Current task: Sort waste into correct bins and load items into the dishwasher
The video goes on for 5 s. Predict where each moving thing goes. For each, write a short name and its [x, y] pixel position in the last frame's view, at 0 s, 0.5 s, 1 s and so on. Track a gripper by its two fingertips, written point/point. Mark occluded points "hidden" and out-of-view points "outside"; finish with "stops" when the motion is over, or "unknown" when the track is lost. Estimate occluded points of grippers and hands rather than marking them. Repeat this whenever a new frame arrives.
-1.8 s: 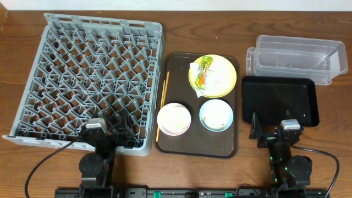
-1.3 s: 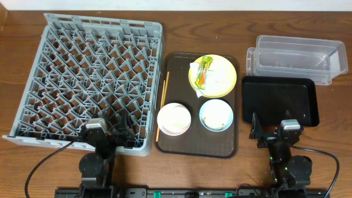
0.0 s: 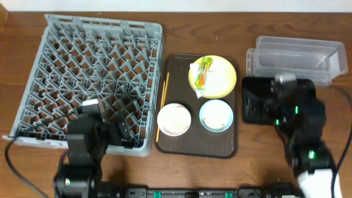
yellow-green snack wrapper: [203, 72] [203, 72] [203, 72] [209, 65] [221, 48] [248, 48] [281, 58] hidden [284, 58] stops
white paper napkin: [208, 78] [208, 78] [208, 78] [212, 72] [221, 58] [246, 58] [279, 66] hidden [282, 67] stops
light blue bowl: [216, 115] [216, 115] [216, 115] [216, 115] [216, 115] [216, 115] [216, 115] [216, 115] [216, 115] [216, 115] [218, 105]
robot's right gripper: [245, 89]/[273, 83] [232, 68]/[256, 62] [200, 66]/[224, 60] [202, 78]/[216, 78] [213, 71]/[213, 71] [281, 43]/[281, 43] [288, 40]/[301, 50] [234, 80]/[253, 78] [201, 119]/[213, 109] [201, 130]/[205, 127] [203, 123]/[203, 123]

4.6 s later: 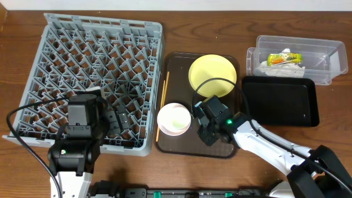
light blue bowl: [216, 115] [218, 101] [234, 96] [252, 93] [272, 91] [292, 93] [290, 95] [281, 95] hidden hidden hidden
rice and food scraps: hidden hidden hidden hidden [267, 106] [274, 103] [280, 104] stops
robot's right gripper: [202, 131]/[205, 129] [203, 115]/[203, 115] [241, 85]/[241, 85] [252, 87]/[252, 87] [274, 82]/[274, 82] [302, 85]/[302, 85] [299, 85]/[299, 85] [280, 81]/[280, 81] [233, 65]/[233, 65] [199, 75]/[199, 75] [198, 88]/[202, 85]

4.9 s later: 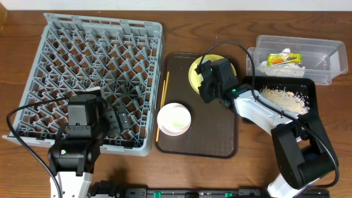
white cup: [176, 118] [176, 118] [176, 118] [178, 115] [185, 102] [188, 79] [183, 75] [181, 79] [181, 80] [184, 81] [167, 73]
robot's left gripper: [98, 115]/[127, 110] [98, 115]/[127, 110] [98, 115]/[127, 110] [98, 115]/[127, 110] [98, 115]/[127, 110] [134, 93]/[154, 90] [177, 79]/[183, 81] [188, 81]/[192, 85] [189, 81]/[191, 85] [190, 81]/[193, 87] [172, 71]/[179, 76]
robot's right gripper: [202, 84]/[203, 84] [192, 92]/[201, 86] [190, 108]/[200, 100] [188, 117]/[191, 115] [191, 114]/[191, 114] [205, 72]/[205, 72] [192, 70]/[192, 70] [190, 74]/[190, 74] [189, 77]/[189, 77] [190, 77]/[191, 76] [208, 73]/[210, 71]

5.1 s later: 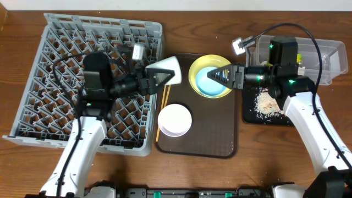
white cup: [165, 72] [139, 85] [118, 103] [103, 115] [97, 116] [98, 120] [103, 122] stops
robot's left gripper: [167, 70]/[175, 75] [119, 92]/[135, 86] [95, 116]/[113, 107] [98, 116]/[115, 106] [87, 117]/[106, 108] [86, 120]/[109, 108] [98, 114]/[113, 106] [97, 110]/[109, 104] [112, 117]/[119, 115] [102, 122]/[109, 119] [99, 120]/[110, 116]
robot's right gripper: [209, 74]/[211, 73] [220, 86]/[224, 86] [232, 90]/[243, 88] [233, 91]/[244, 89] stops

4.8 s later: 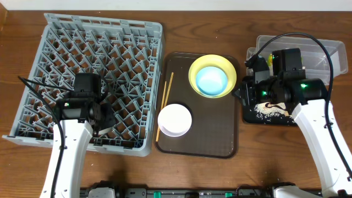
pale pink bowl: [175, 120] [175, 120] [175, 120] [179, 119] [184, 119] [190, 118] [189, 118] [188, 118] hidden hidden [131, 66]
robot's left gripper: [98, 123]/[109, 119] [119, 94]/[132, 92] [176, 107]/[188, 111] [192, 125]/[202, 131] [197, 128]/[198, 128] [180, 84]/[181, 85] [195, 103]/[202, 106] [201, 128]/[208, 132] [200, 128]/[200, 129] [191, 95]/[192, 95] [143, 61]/[143, 61]
robot's right gripper: [233, 92]/[244, 90] [247, 93]/[265, 93] [255, 93]/[275, 95] [255, 93]/[275, 95] [255, 94]/[275, 96] [255, 94]/[275, 96] [256, 95]/[277, 97] [259, 97]/[280, 99] stops

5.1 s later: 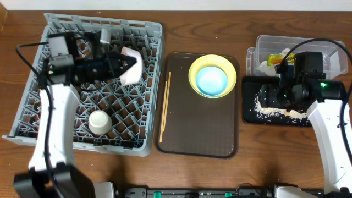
light blue bowl: [211, 81] [211, 81] [211, 81] [211, 81] [211, 81] [211, 81] hidden [193, 87] [181, 79] [161, 67] [141, 55]
pale pink bowl: [131, 66] [112, 73] [107, 78] [105, 80] stops
yellow plate: [212, 76] [212, 76] [212, 76] [212, 76] [212, 76] [212, 76] [208, 78] [200, 82] [196, 85] stops
robot's left gripper: [136, 60]/[136, 59] [107, 62]/[107, 62] [83, 72]/[81, 64] [88, 65]/[97, 56] [157, 53]/[181, 57] [210, 68]/[232, 80] [213, 88]/[224, 94] [206, 98]/[206, 98] [209, 85]/[210, 85] [163, 41]/[164, 41] [144, 45]/[144, 45]
robot's right gripper: [260, 98]/[280, 100] [260, 98]/[280, 100] [260, 98]/[280, 100] [261, 99]/[282, 101] [264, 100]/[286, 102] [272, 104]/[297, 110] stops

